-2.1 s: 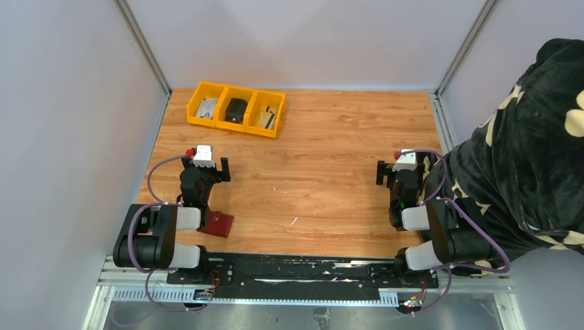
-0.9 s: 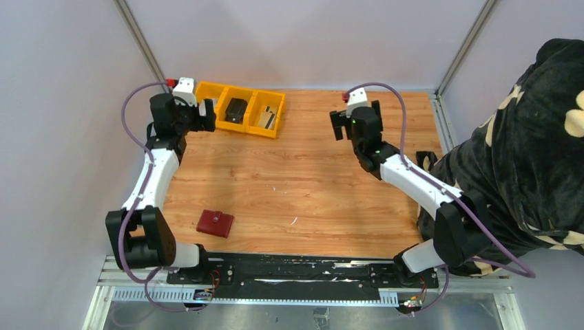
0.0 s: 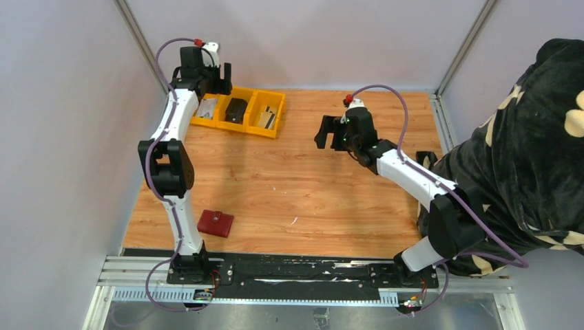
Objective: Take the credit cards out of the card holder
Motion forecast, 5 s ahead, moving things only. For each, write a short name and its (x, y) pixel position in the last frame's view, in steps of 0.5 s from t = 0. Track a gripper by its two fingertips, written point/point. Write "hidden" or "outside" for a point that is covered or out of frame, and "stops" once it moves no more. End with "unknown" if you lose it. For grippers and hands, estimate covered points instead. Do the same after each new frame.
yellow three-compartment bin: (236, 109) (236, 109) (236, 109) (245, 123) (262, 141) (279, 153) (286, 157) (296, 159) (303, 160) stops
robot's left gripper: (210, 84)/(231, 86) (212, 99)/(227, 101) (211, 105)/(223, 106) (219, 120)/(224, 120) (243, 146)/(248, 146) (262, 157)/(267, 157) (256, 166)/(276, 165) (211, 177)/(224, 197) (208, 202)/(206, 226) (215, 208)/(209, 234) (220, 203)/(217, 213)
robot's right gripper: (316, 138)/(339, 139) (305, 145)/(328, 142) (306, 145)/(327, 142) (308, 146)/(327, 143) (312, 151)/(332, 150) (325, 157)/(342, 156) (333, 155)/(339, 155) (350, 155)/(353, 155) (349, 147)/(370, 147) (345, 145)/(368, 147) (333, 146)/(354, 147)

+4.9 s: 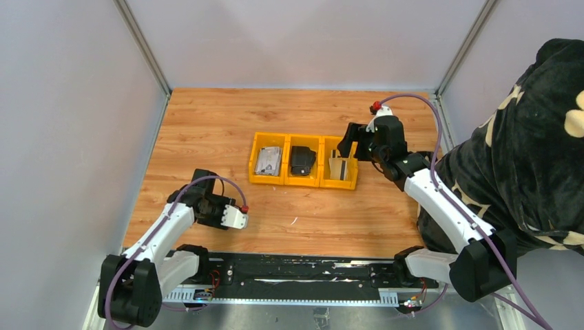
red card holder: hidden (237, 189) (240, 173) (243, 166) (251, 165) (271, 163) (274, 175) (262, 185) (260, 183) (259, 181) (262, 187)
robot's left gripper: (218, 205)/(215, 218) (232, 183)/(229, 192) (241, 164)/(239, 169) (242, 159)/(239, 166) (241, 149)/(238, 168) (235, 127)/(245, 161) (255, 161)/(253, 189) (256, 173)/(253, 191) (253, 180)/(253, 181) (248, 164)/(252, 185) (255, 168)/(258, 179)
robot's right gripper: (338, 145)/(360, 147) (296, 162)/(312, 161) (255, 168)/(265, 166) (240, 184)/(250, 177) (250, 179)/(252, 177) (273, 179)/(273, 177) (279, 191)/(278, 188) (268, 204)/(265, 199) (263, 201)/(262, 188) (264, 187)/(264, 185) (270, 195)/(270, 193)

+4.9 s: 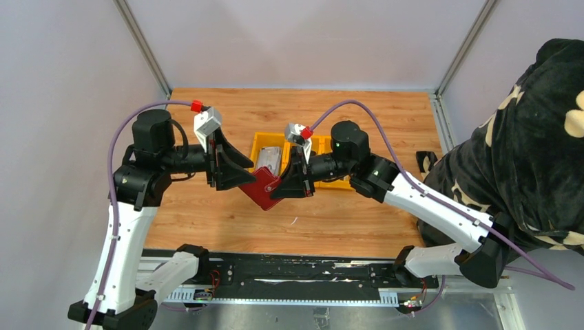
red card holder: (262, 188) (261, 184) (250, 158) (247, 151) (246, 149) (246, 149) (245, 149) (249, 153) (250, 155) (252, 155) (260, 161)
robot's left gripper: (253, 165)/(256, 178) (255, 178)/(256, 182) (243, 156)/(244, 157) (239, 146)/(241, 147) (241, 149)/(243, 150) (241, 148)/(243, 149) (240, 147)/(241, 148) (243, 150)/(244, 151) (242, 153)/(243, 154) (242, 155)/(243, 157) (250, 157)/(250, 159)
robot's right gripper: (270, 195)/(270, 193) (267, 190)/(267, 187) (268, 159)/(284, 151) (246, 156)/(260, 152) (244, 148)/(257, 146) (244, 143)/(255, 143) (249, 143)/(250, 143) (255, 146)/(257, 146) (269, 145)/(270, 145) (275, 160)/(287, 152) (280, 172)/(287, 152)

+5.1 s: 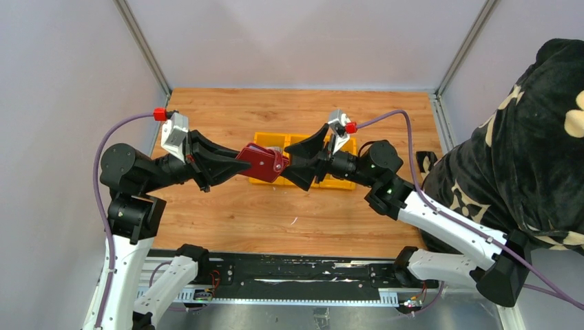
red card holder: (262, 163) (261, 167) (260, 168) (258, 168) (257, 166) (258, 167) (259, 171) (260, 171) (258, 175) (253, 178) (252, 166)
robot's left gripper: (250, 159)/(251, 161) (249, 164)/(249, 166) (248, 164)/(248, 166) (248, 165)/(248, 167) (247, 164)/(247, 166) (246, 162)/(247, 164) (246, 168)/(246, 171) (246, 163)/(248, 189) (246, 166)/(250, 184) (246, 168)/(247, 171) (248, 161)/(248, 161)
robot's right gripper: (276, 169)/(284, 148) (278, 184)/(277, 158) (276, 182)/(275, 153) (264, 174)/(264, 150) (265, 159)/(265, 146) (267, 147)/(267, 146) (263, 143)/(262, 141) (259, 140)/(259, 140) (255, 147)/(255, 147) (242, 157)/(242, 157) (276, 174)/(277, 146)

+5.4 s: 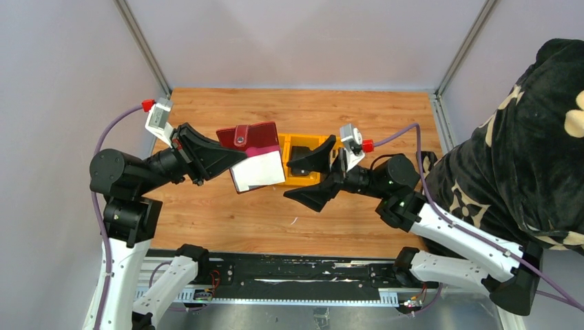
red card holder: (252, 157) (251, 158) (251, 160) (250, 161) (250, 161) (247, 161) (245, 159) (247, 151) stops
robot's left gripper: (246, 151)/(246, 151) (246, 154)/(246, 154) (246, 155)/(246, 155) (246, 159)/(246, 159) (237, 148)/(244, 169) (237, 167)/(242, 187) (240, 164)/(240, 165) (245, 152)/(245, 152) stops
robot's right gripper: (284, 191)/(286, 163) (271, 181)/(272, 159) (265, 171)/(266, 150) (262, 164)/(259, 145) (261, 154)/(261, 154) (261, 149)/(261, 149) (254, 159)/(252, 153) (269, 185)/(264, 174) (269, 182)/(266, 175) (266, 171)/(265, 164) (261, 164)/(258, 150)

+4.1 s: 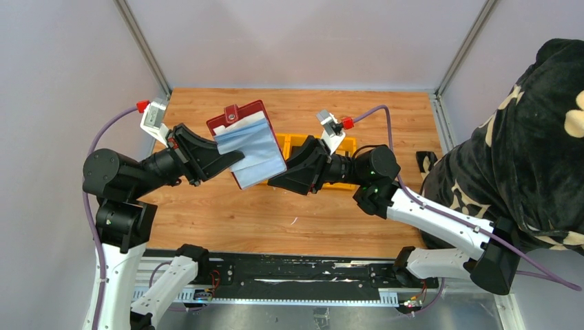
red card holder: (247, 145) (247, 148) (247, 150) (242, 156) (236, 163) (230, 169) (224, 175) (229, 177) (233, 188) (241, 199) (249, 200)
robot's left gripper: (243, 151)/(243, 151) (242, 151)/(242, 151) (243, 157)/(243, 157) (240, 153)/(246, 175) (210, 152)/(234, 185) (198, 143)/(228, 172) (201, 151)/(223, 173) (215, 167)/(217, 169) (216, 164)/(226, 183) (243, 183)/(243, 202) (247, 194)/(243, 212)
robot's right gripper: (268, 180)/(266, 174) (266, 172)/(265, 161) (257, 160)/(255, 147) (249, 147)/(249, 146) (238, 144)/(239, 144) (231, 161)/(232, 160) (234, 167)/(234, 166) (229, 172)/(230, 171) (234, 190)/(235, 189) (252, 215)/(252, 213) (258, 212)/(258, 211)

